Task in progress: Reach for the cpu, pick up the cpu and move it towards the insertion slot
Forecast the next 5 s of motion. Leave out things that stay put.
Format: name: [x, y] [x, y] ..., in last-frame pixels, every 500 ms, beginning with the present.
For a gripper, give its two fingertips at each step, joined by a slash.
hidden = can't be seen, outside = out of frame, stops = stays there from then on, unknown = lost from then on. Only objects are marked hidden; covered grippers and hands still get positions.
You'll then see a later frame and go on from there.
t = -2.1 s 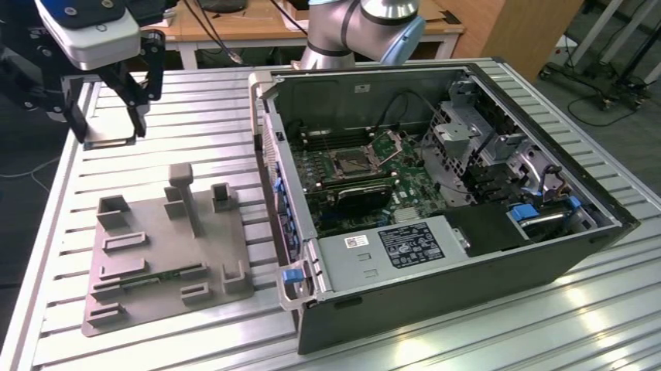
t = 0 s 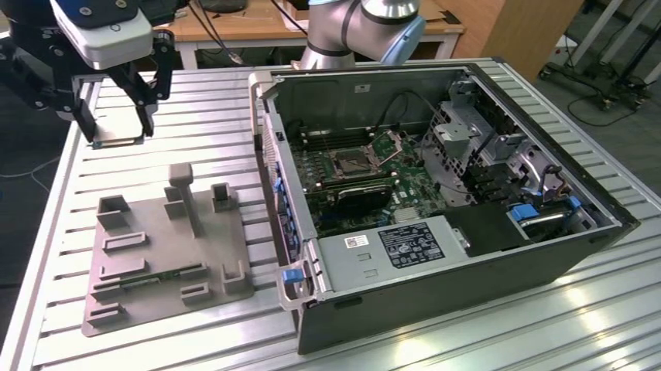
square silver CPU chip: [118, 131] [122, 130] [127, 130] [130, 130] [133, 129] [135, 128] [138, 128] [140, 128] [142, 128] stops
gripper: [187, 183]/[143, 189] [191, 182]/[147, 189] [194, 182]/[151, 188] [197, 181]/[154, 188] [200, 181]/[157, 187] [202, 181]/[159, 187] [204, 181]/[162, 187] [206, 180]/[163, 186] stops

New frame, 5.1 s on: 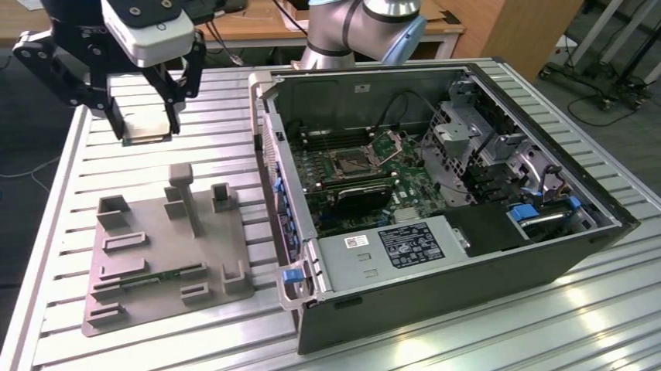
square silver CPU chip: [146, 128] [149, 127] [153, 127] [157, 126] [161, 126] [163, 126] [165, 126] [167, 126] [169, 125] stops
gripper: [211, 180]/[169, 186] [214, 179]/[172, 185] [218, 179]/[176, 185] [221, 178]/[179, 184] [224, 178]/[182, 184] [226, 178]/[185, 184] [228, 178]/[187, 183] [229, 177]/[188, 183] [231, 177]/[190, 183] stops

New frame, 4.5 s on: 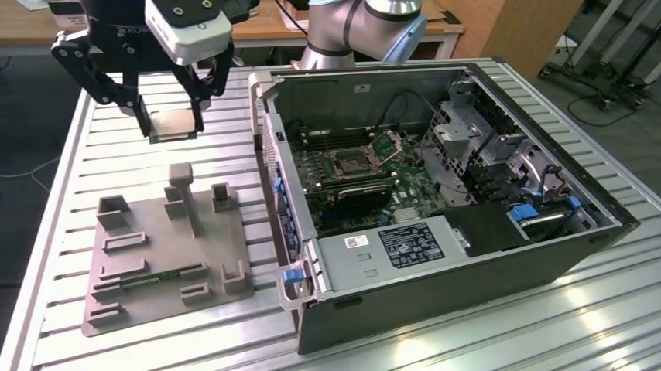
square silver CPU chip: [171, 125] [174, 125] [177, 124] [180, 124] [182, 124] [185, 124] [187, 124] [190, 124] [192, 123] [198, 122] [205, 121]
gripper: [233, 177]/[192, 183] [235, 177]/[194, 182] [237, 176]/[197, 182] [239, 176]/[199, 182] [241, 176]/[201, 181] [243, 175]/[203, 181] [245, 175]/[205, 181] [247, 175]/[207, 181] [250, 175]/[210, 180] [253, 174]/[214, 180] [261, 173]/[222, 179]

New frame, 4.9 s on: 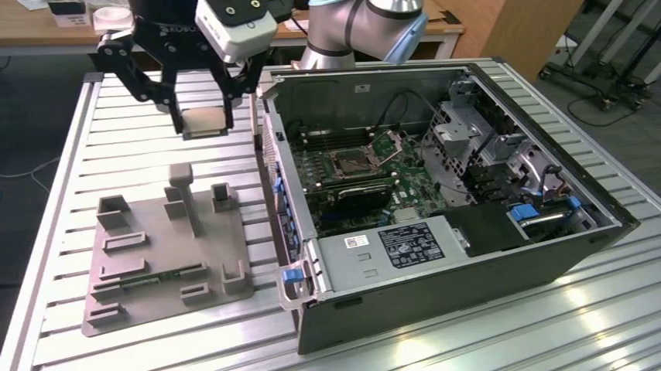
square silver CPU chip: [203, 122] [211, 121] [218, 120] [223, 120] [228, 119] [233, 119] [238, 118] [242, 118] [246, 118] [249, 117] [256, 117]
gripper: [260, 173]/[221, 179] [266, 172]/[227, 178] [272, 171]/[234, 177] [277, 171]/[239, 176] [282, 170]/[244, 176] [286, 170]/[248, 175] [289, 169]/[252, 174] [293, 169]/[255, 174] [296, 168]/[259, 174] [299, 168]/[262, 173] [304, 167]/[268, 172]

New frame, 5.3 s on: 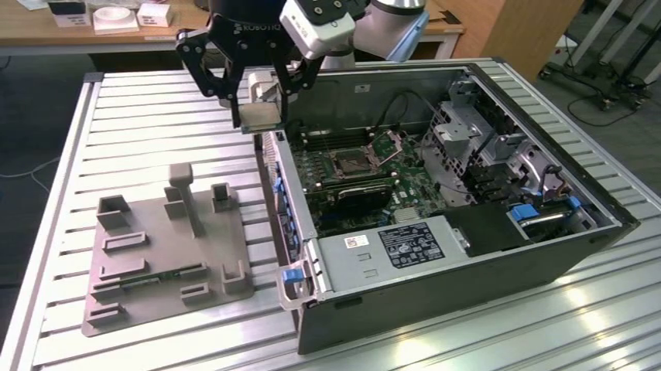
square silver CPU chip: [260, 116] [265, 116] [271, 115] [277, 115] [282, 114] [288, 114] [294, 113] [300, 113] [306, 112] [310, 112] [314, 111]
gripper: [307, 167]/[271, 172] [313, 166]/[277, 171] [318, 165]/[282, 170] [323, 164]/[287, 170] [328, 164]/[293, 169] [333, 163]/[299, 168] [338, 162]/[304, 167] [343, 162]/[308, 167] [348, 161]/[314, 166] [352, 161]/[318, 165] [355, 160]/[322, 165]

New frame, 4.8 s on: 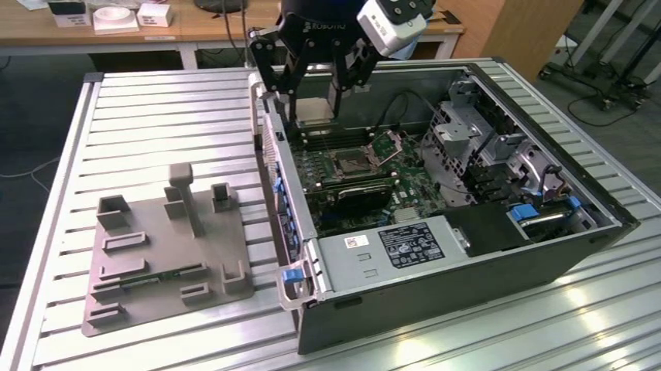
square silver CPU chip: [313, 111] [316, 111] [319, 111] [320, 110] [319, 109] [318, 107] [320, 106] [322, 105] [329, 104] [336, 103] [340, 102]
gripper: [354, 160]/[320, 165] [357, 160]/[324, 165] [359, 159]/[326, 164] [360, 159]/[326, 164] [360, 159]/[327, 164] [359, 157]/[326, 162] [358, 155]/[325, 160] [361, 154]/[329, 158] [367, 152]/[335, 157] [373, 151]/[342, 155] [378, 149]/[346, 153]

